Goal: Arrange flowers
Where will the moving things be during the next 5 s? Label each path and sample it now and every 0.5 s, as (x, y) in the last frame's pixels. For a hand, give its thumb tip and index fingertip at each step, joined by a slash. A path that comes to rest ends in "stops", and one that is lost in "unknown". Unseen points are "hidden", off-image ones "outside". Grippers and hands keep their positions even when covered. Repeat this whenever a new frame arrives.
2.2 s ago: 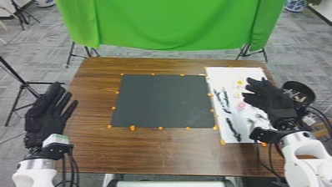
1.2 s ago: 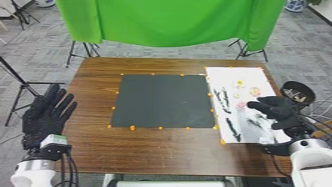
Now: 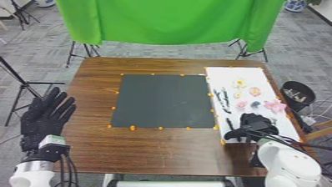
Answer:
leafy green stem: (233, 130) (234, 130) (236, 130) (237, 131) (238, 131) (239, 130) (241, 129) (230, 128) (196, 119) (157, 98) (140, 115)
left hand: (37, 99)/(56, 88) (39, 98)/(58, 88) (41, 98)/(60, 88) (42, 99)/(61, 89) (43, 100)/(61, 90) (43, 100)/(62, 90) (44, 100)/(62, 91) (45, 100)/(61, 91) (41, 101)/(56, 92) (41, 103)/(57, 96) (53, 101)/(69, 93)
right hand: (226, 137)/(242, 126) (233, 135)/(240, 132) (239, 136)/(240, 130) (243, 137)/(239, 130) (250, 138)/(239, 132) (239, 138)/(242, 133) (239, 136)/(243, 132) (229, 133)/(233, 131) (199, 118)/(203, 121) (156, 104)/(160, 104) (141, 120)/(141, 115)

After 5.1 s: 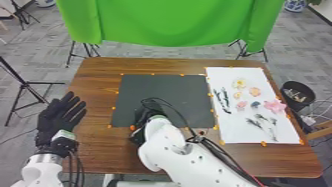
left hand: (56, 100)/(71, 93) (61, 98)/(77, 91) (61, 96)/(77, 90) (59, 97)/(75, 90) (56, 99)/(72, 92) (52, 101)/(68, 94) (49, 103)/(65, 95) (46, 103)/(63, 94) (44, 103)/(61, 94) (45, 104)/(62, 95) (46, 105)/(63, 96)
right hand: (139, 123)/(137, 117) (137, 119)/(136, 113) (136, 120)/(133, 113) (138, 119)/(131, 112) (141, 115)/(131, 107) (144, 111)/(130, 102) (168, 112)/(152, 103) (222, 120)/(207, 111) (277, 128)/(262, 120) (275, 129)/(263, 121) (273, 129)/(264, 123)

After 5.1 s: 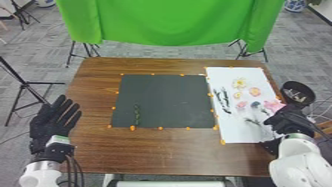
three-branched green sprig: (262, 121) (246, 105) (194, 105) (164, 107) (160, 108) (155, 109) stops
left hand: (46, 105)/(63, 96) (47, 106)/(63, 98) (60, 98)/(77, 90) (79, 98)/(93, 92) (80, 96)/(95, 91) (81, 95)/(96, 90) (73, 95)/(88, 89) (46, 100)/(68, 90) (45, 103)/(66, 93) (52, 105)/(71, 98) (57, 104)/(74, 97)
right hand: (273, 129)/(265, 123) (251, 116)/(239, 107) (203, 110)/(197, 105) (167, 114)/(164, 109) (162, 116)/(159, 110) (158, 118)/(155, 111) (165, 107)/(156, 98) (209, 100)/(201, 92) (215, 105)/(215, 98) (218, 105)/(217, 99) (209, 107)/(207, 100)

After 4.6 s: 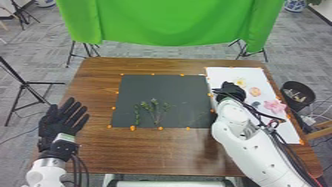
left hand: (54, 106)/(72, 99) (57, 104)/(75, 97) (61, 102)/(78, 96) (64, 100)/(81, 94) (60, 100)/(76, 93) (59, 100)/(76, 93) (57, 100)/(75, 92) (55, 100)/(74, 91) (55, 101)/(74, 91) (54, 102)/(73, 93) (56, 105)/(75, 96)
right hand: (219, 105)/(217, 99) (206, 107)/(205, 100) (193, 109)/(192, 102) (180, 112)/(179, 103) (180, 116)/(179, 106) (183, 112)/(181, 101) (211, 101)/(213, 88) (239, 102)/(240, 88) (240, 114)/(238, 104) (231, 110)/(229, 104) (188, 97)/(186, 92)

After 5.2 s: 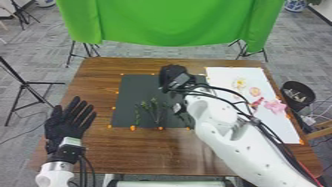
left hand: (58, 106)/(77, 98) (61, 105)/(79, 98) (64, 103)/(81, 97) (65, 102)/(80, 95) (61, 102)/(76, 96) (53, 105)/(71, 97) (50, 106)/(67, 97) (50, 106)/(67, 98) (49, 108)/(66, 99) (51, 109)/(68, 100) (56, 107)/(72, 99)
right hand: (164, 91)/(161, 85) (133, 111)/(129, 103) (128, 112)/(124, 103) (124, 114)/(120, 103) (123, 115)/(119, 103) (160, 87)/(159, 69) (255, 97)/(258, 85) (259, 110)/(255, 103) (254, 114)/(253, 107) (225, 102)/(223, 96) (179, 93)/(176, 86)

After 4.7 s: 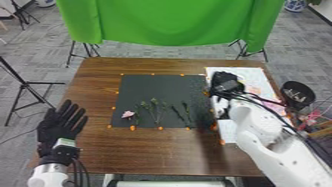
large pink flower: (275, 106) (275, 106) (275, 106) (275, 106) (275, 106) (275, 106) (275, 106) (275, 107) (270, 107) (241, 95) (184, 83)
left hand: (51, 110)/(68, 101) (58, 106)/(75, 98) (59, 102)/(77, 94) (58, 101)/(76, 94) (56, 103)/(74, 95) (55, 103)/(73, 95) (49, 105)/(67, 95) (52, 103)/(70, 94) (55, 103)/(73, 94) (57, 104)/(75, 95) (62, 104)/(80, 96)
right hand: (213, 97)/(211, 91) (157, 90)/(154, 82) (140, 100)/(137, 92) (139, 102)/(135, 94) (142, 101)/(137, 88) (173, 84)/(172, 67) (256, 91)/(259, 76) (272, 115)/(272, 105) (267, 114)/(262, 111) (241, 99)/(234, 96) (187, 86)/(181, 82)

